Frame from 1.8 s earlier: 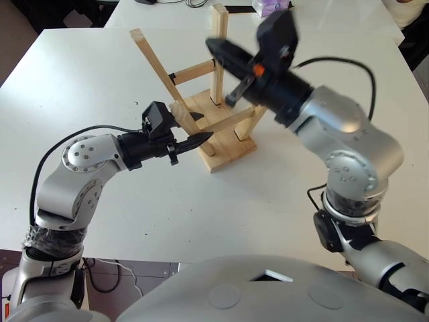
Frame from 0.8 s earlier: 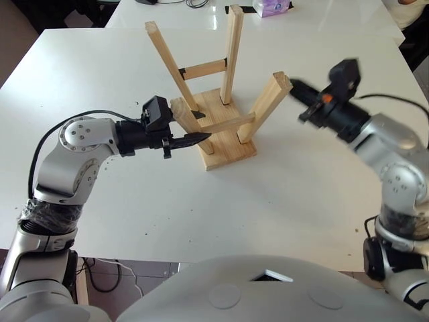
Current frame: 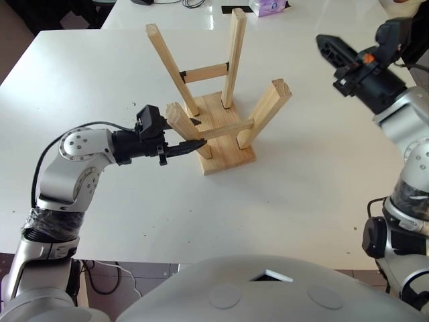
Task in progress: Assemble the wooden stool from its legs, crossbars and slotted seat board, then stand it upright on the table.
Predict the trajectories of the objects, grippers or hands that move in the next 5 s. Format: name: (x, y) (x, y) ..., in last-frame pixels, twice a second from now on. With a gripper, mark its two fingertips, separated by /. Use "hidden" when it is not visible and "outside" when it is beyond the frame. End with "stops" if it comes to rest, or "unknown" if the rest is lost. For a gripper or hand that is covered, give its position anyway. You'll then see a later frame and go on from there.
wooden stool: (217, 104) (204, 92) (198, 88) (197, 87) (195, 86) (194, 86) (194, 85) (196, 90) (202, 102) (210, 111) (221, 114)
left gripper: (202, 122)/(207, 141) (125, 55)/(151, 70) outside outside outside outside outside (57, 36)/(62, 31) (139, 102)/(144, 102) (175, 140)/(180, 142) (145, 134)/(148, 136)
right gripper: (318, 35)/(316, 38) (317, 30)/(315, 33) (280, 20)/(277, 22) (218, 7)/(215, 8) (194, 6)/(192, 6) (227, 21)/(225, 23) (260, 37)/(258, 39) (263, 63)/(261, 66) (220, 108)/(220, 111) (216, 135)/(216, 138) (269, 138)/(269, 141)

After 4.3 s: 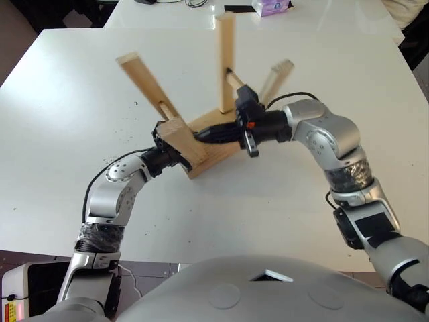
wooden stool: (206, 109) (217, 113) (226, 116) (227, 119) (230, 128) (227, 129) (227, 129) (232, 127) (237, 125) (244, 115) (239, 110)
left gripper: (188, 142)/(192, 145) (157, 136)/(160, 139) (141, 137)/(143, 139) (182, 162)/(183, 166) (181, 171)/(182, 174) (175, 171)/(177, 174) (178, 172)/(180, 175) (181, 173)/(183, 176) (184, 174)/(186, 177) (187, 170)/(188, 173) (175, 158)/(176, 162)
right gripper: (194, 134)/(194, 138) (248, 137)/(248, 140) (288, 141)/(288, 144) (278, 154)/(278, 157) (280, 161)/(280, 165) (278, 164)/(278, 167) (279, 168)/(279, 170) (283, 167)/(283, 170) (288, 167)/(288, 170) (303, 162)/(303, 166) (301, 160)/(301, 164)

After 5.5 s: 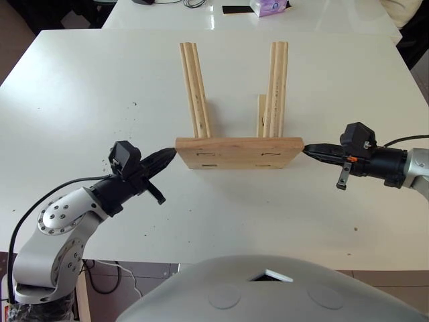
wooden stool: (237, 121) (235, 117) (236, 119) (236, 119) (236, 119) (236, 119) (235, 119) (233, 116) (228, 93) (223, 70) (218, 47)
left gripper: (174, 148)/(176, 151) (174, 144)/(175, 148) (173, 144)/(174, 147) (176, 149)/(181, 159) (179, 154)/(187, 171) (188, 150)/(194, 170) (191, 149)/(199, 166) (193, 151)/(198, 164) (179, 121)/(181, 124) (165, 91)/(164, 85) (151, 61)/(147, 46)
right gripper: (303, 147)/(302, 150) (300, 142)/(300, 146) (302, 141)/(302, 145) (297, 148)/(296, 158) (292, 155)/(291, 172) (284, 147)/(280, 165) (278, 148)/(274, 167) (276, 149)/(272, 161) (278, 120)/(278, 122) (280, 90)/(283, 83) (282, 61)/(289, 44)

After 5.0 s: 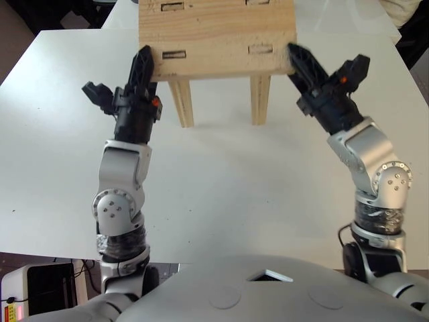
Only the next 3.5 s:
wooden stool: (218, 47) (221, 58) (219, 56) (210, 62) stops
left gripper: (151, 61)/(147, 46) (156, 56)/(155, 39) (149, 55)/(148, 37) (107, 59)/(109, 37) (56, 65)/(80, 36) (78, 88)/(120, 72) (75, 78)/(116, 63) (73, 70)/(113, 56)
right gripper: (282, 61)/(289, 44) (278, 56)/(287, 35) (290, 48)/(302, 30) (332, 16)/(346, 0) (353, 20)/(327, 8) (350, 47)/(308, 46) (338, 50)/(298, 49) (328, 52)/(290, 52)

